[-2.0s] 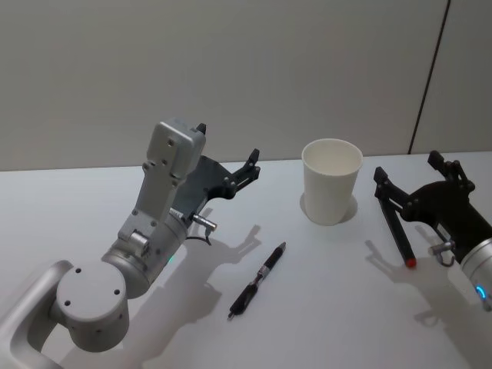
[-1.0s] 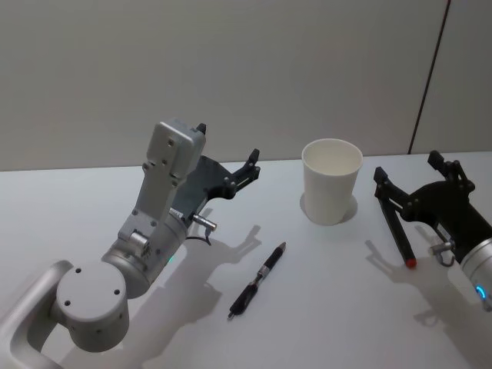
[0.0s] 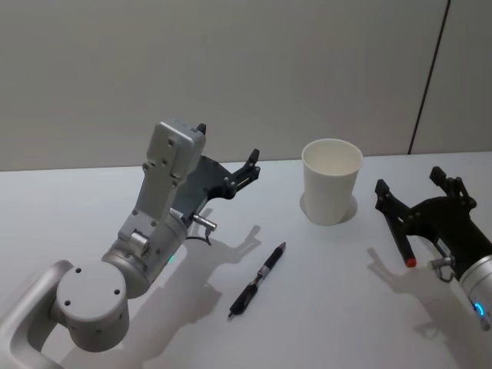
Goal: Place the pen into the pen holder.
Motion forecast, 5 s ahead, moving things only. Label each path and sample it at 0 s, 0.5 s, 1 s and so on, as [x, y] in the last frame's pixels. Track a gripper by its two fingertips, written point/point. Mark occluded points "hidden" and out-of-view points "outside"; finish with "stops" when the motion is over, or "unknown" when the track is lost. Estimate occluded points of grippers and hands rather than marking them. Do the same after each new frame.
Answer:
robot's right gripper: [380, 183]/[433, 169] [394, 179]/[449, 170] [389, 177]/[442, 170] [379, 190]/[430, 185] [377, 202]/[427, 198] [371, 213]/[420, 209] [368, 219]/[417, 215] [371, 219]/[411, 216] [374, 220]/[408, 217] [376, 217]/[405, 214] [383, 211]/[392, 209]

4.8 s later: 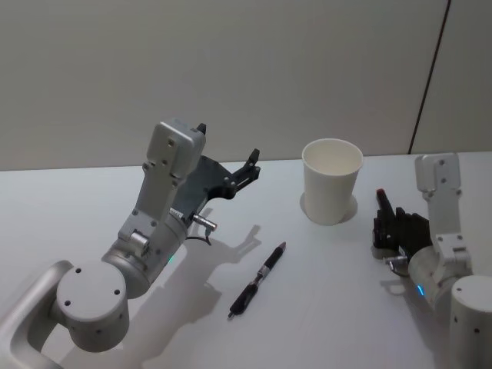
black marker with red ends: [394, 227] [392, 225] [391, 218] [387, 184] [380, 145] [370, 111] [359, 77] [339, 76] [320, 85] [314, 101] [322, 132]
robot's right gripper: [381, 212]/[396, 210] [384, 210]/[392, 209] [384, 205]/[393, 204] [383, 175]/[391, 173] [377, 132]/[386, 130] [369, 80]/[378, 76] [357, 64]/[366, 60] [337, 69]/[345, 65] [316, 81]/[324, 77] [313, 96]/[321, 92] [310, 106]/[319, 101]

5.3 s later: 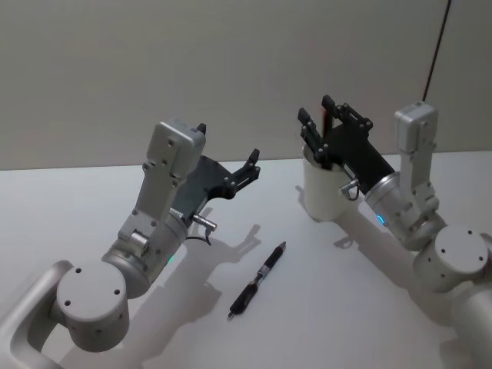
black marker with red ends: [327, 150] [336, 161] stops
robot's left gripper: [204, 130]/[253, 155] [204, 130]/[253, 155] [204, 130]/[253, 155] [204, 130]/[253, 155] [204, 130]/[253, 155] [204, 130]/[253, 155] [204, 130]/[253, 155] [204, 130]/[253, 155] [205, 138]/[254, 164] [201, 163]/[249, 190] [202, 203]/[249, 230]
robot's right gripper: [302, 110]/[323, 99] [292, 117]/[332, 95] [303, 112]/[348, 89] [324, 111]/[371, 92] [344, 125]/[392, 107] [363, 145]/[413, 128] [376, 167]/[428, 150] [378, 171]/[430, 154] stops

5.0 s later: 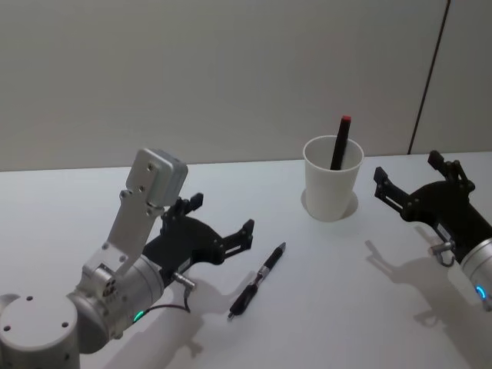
robot's left gripper: [202, 203]/[249, 230] [206, 240]/[252, 267] [208, 260]/[253, 288] [211, 262]/[255, 290] [219, 258]/[263, 287] [226, 257]/[271, 288] [234, 260]/[277, 294] [231, 267]/[273, 299] [229, 267]/[270, 299] stops

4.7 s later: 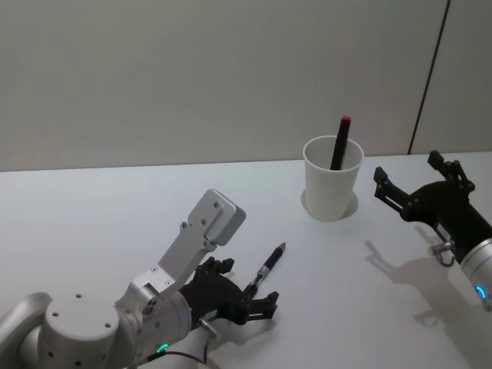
black ballpoint pen: [257, 281] [257, 281] [257, 281] [257, 281] [257, 281] [257, 280] [257, 279] [255, 272] [244, 248] [234, 222] [244, 211]
robot's left gripper: [231, 267]/[272, 300] [227, 269]/[267, 302] [226, 269]/[266, 302] [226, 271]/[263, 302] [228, 273]/[261, 301] [235, 278]/[258, 298] [242, 285]/[249, 291] [243, 283]/[250, 289] [234, 254]/[241, 259] [223, 226]/[231, 230] [231, 215]/[239, 220]

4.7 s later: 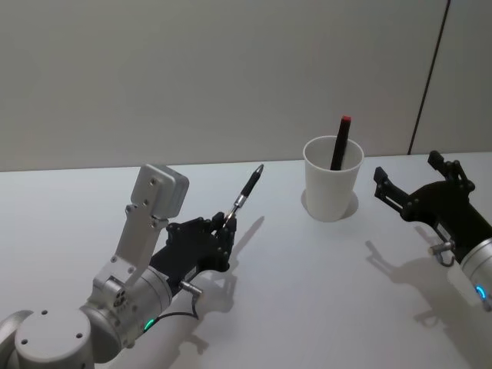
black ballpoint pen: [231, 214] [253, 209] [274, 205] [291, 202] [300, 201] [306, 201] [311, 201] stops
robot's left gripper: [223, 220]/[231, 224] [241, 212]/[249, 217] [264, 209]/[272, 215] [280, 208]/[287, 214] [289, 206]/[296, 213] [296, 206]/[304, 213] stops
robot's right gripper: [378, 171]/[430, 154] [378, 171]/[430, 154] [378, 171]/[430, 154] [378, 171]/[430, 154] [378, 171]/[430, 154] [378, 171]/[430, 154] [376, 169]/[428, 152] [372, 163]/[421, 148] [380, 176]/[424, 164] [373, 172]/[411, 170] [362, 156]/[392, 171]

